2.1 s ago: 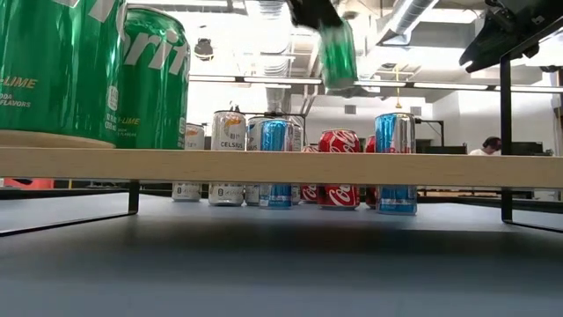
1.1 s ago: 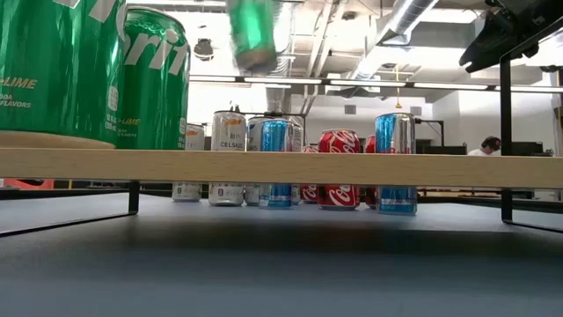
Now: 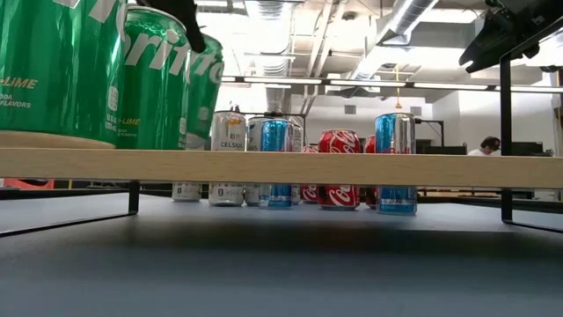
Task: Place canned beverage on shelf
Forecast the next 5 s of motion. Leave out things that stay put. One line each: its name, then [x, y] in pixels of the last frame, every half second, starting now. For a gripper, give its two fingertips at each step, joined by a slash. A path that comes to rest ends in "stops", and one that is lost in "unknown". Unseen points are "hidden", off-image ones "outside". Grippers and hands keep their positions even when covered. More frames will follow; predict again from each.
green Sprite can: [194, 91] [186, 100] [179, 100] [174, 100] [191, 102] [197, 103] [197, 103] [197, 103] [197, 103] [193, 102] [188, 102]
left gripper: [201, 52]/[190, 57] [197, 67]/[183, 69] [189, 63]/[176, 67] [183, 63]/[172, 67] [181, 62]/[173, 67] [190, 53]/[175, 52] outside outside outside outside outside
right gripper: [459, 63]/[466, 71] [459, 63]/[466, 71] [459, 63]/[466, 71] [459, 63]/[466, 71] [459, 63]/[466, 71] [438, 50]/[445, 59] [382, 50]/[389, 59] [314, 64]/[320, 71] [246, 79]/[251, 84] [217, 88]/[221, 93] [215, 89]/[219, 93]

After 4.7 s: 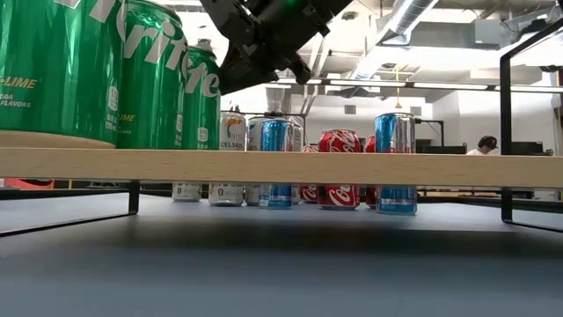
green Sprite can: [190, 102] [187, 102] [184, 101] [182, 101] [178, 101] [174, 100] [174, 100] [174, 100] [165, 100] stops
right gripper: [216, 91]/[220, 95] [215, 88]/[219, 92] [214, 85]/[218, 89] [211, 83]/[214, 87] [216, 69]/[220, 74] [223, 53]/[228, 58] [206, 58]/[212, 64] [205, 74]/[210, 79] [198, 58]/[204, 63] [188, 47]/[194, 54] [185, 44]/[192, 52]

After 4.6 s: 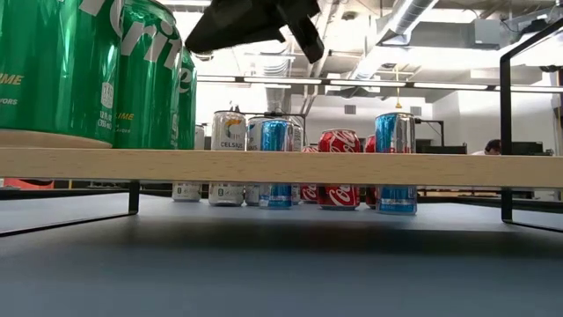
green Sprite can: [133, 77] [127, 76] [121, 76] stops
right gripper: [185, 45]/[192, 52] [186, 44]/[193, 52] [186, 43]/[194, 51] outside outside outside outside [362, 63]/[365, 65] [349, 94]/[353, 96] [353, 97]/[357, 99] [374, 68]/[377, 70]

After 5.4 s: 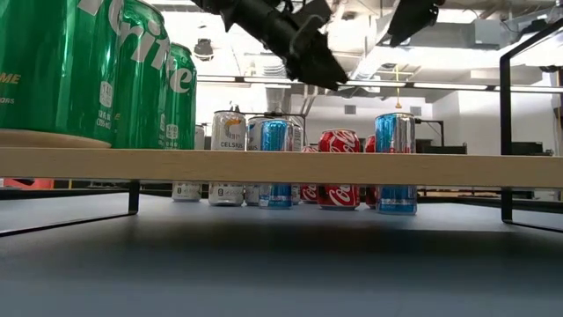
red Coca-Cola can: [339, 169] [339, 169] [338, 169] [338, 169] [347, 139] [325, 46] [290, 8] [246, 6] [211, 6] [214, 14] [219, 22]
left gripper: [347, 81]/[337, 90] [350, 117]/[340, 121] [351, 135]/[341, 137] [350, 142]/[341, 144] [360, 110]/[351, 113] outside outside outside outside outside outside
right gripper: [390, 44]/[393, 47] [392, 46]/[395, 49] [394, 47]/[397, 50] [396, 48]/[399, 51] [412, 27]/[415, 30] [426, 14]/[430, 17] [432, 8]/[435, 11] stops

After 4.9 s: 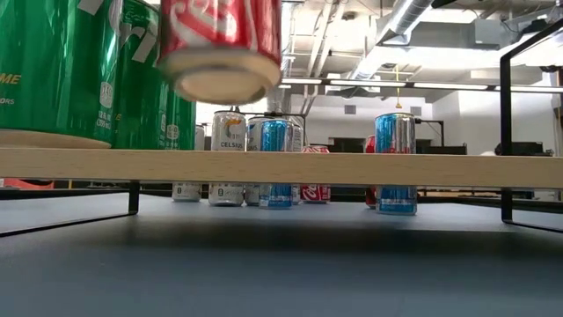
red Coca-Cola can: [221, 21] [214, 26] [207, 30] [206, 33] [208, 36] [211, 42] [208, 50] [199, 54] [191, 57] stops

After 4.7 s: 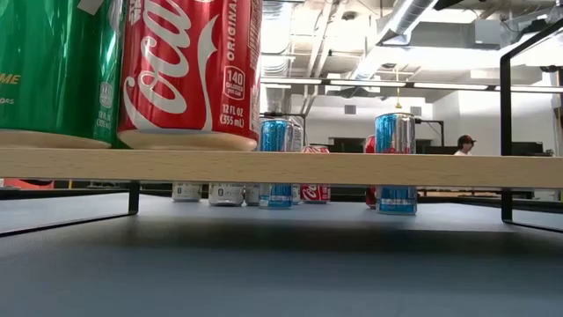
left gripper: outside outside outside [320, 42]/[305, 50] [324, 96]/[311, 97] [330, 132]/[317, 129] [329, 137]/[318, 135] [327, 149]/[318, 146] stops
right gripper: [434, 8]/[437, 11] [431, 11]/[435, 14] [429, 15]/[432, 17] [425, 21]/[429, 24] [420, 32]/[424, 35] [420, 38]/[423, 40] stops

